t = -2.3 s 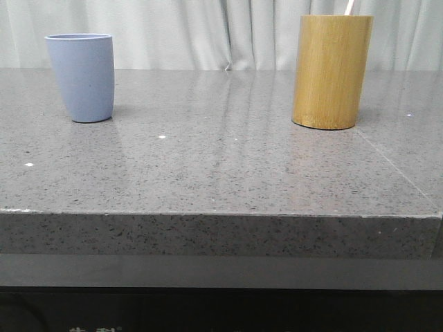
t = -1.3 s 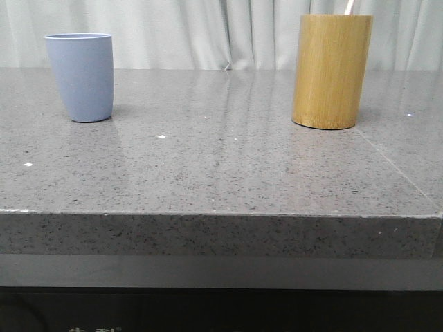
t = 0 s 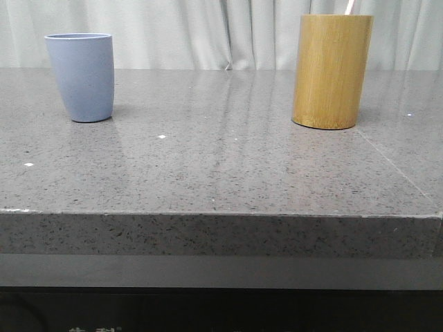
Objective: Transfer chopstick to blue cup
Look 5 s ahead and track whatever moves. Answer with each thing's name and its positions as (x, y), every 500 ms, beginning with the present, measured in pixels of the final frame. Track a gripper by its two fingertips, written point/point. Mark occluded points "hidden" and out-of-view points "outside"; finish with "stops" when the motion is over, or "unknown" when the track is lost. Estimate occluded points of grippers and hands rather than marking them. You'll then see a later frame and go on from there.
blue cup: (83, 77) (83, 77) (83, 77) (83, 77) (83, 77) (83, 76) (130, 57) (212, 51) (215, 77) (212, 78) (210, 79)
black gripper: outside outside outside outside outside (53, 59)/(62, 58) (98, 40)/(108, 38) (181, 34)/(192, 32) (186, 60)/(199, 59) (182, 44)/(211, 44) outside

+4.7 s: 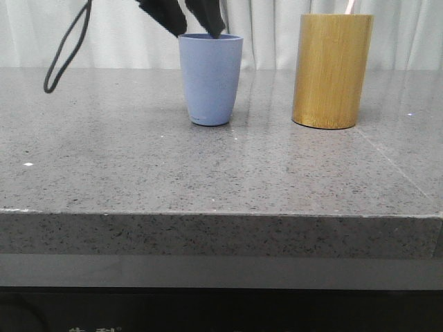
pink chopstick: (345, 22) (345, 22) (345, 22) (345, 22) (345, 22) (345, 22) (342, 20) (338, 9) (304, 7) (256, 12) (208, 17)

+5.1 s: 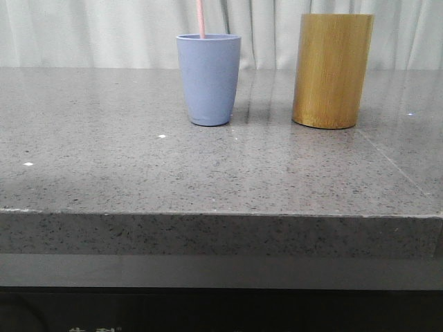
pink chopstick: (201, 17) (194, 26) (191, 29) stops

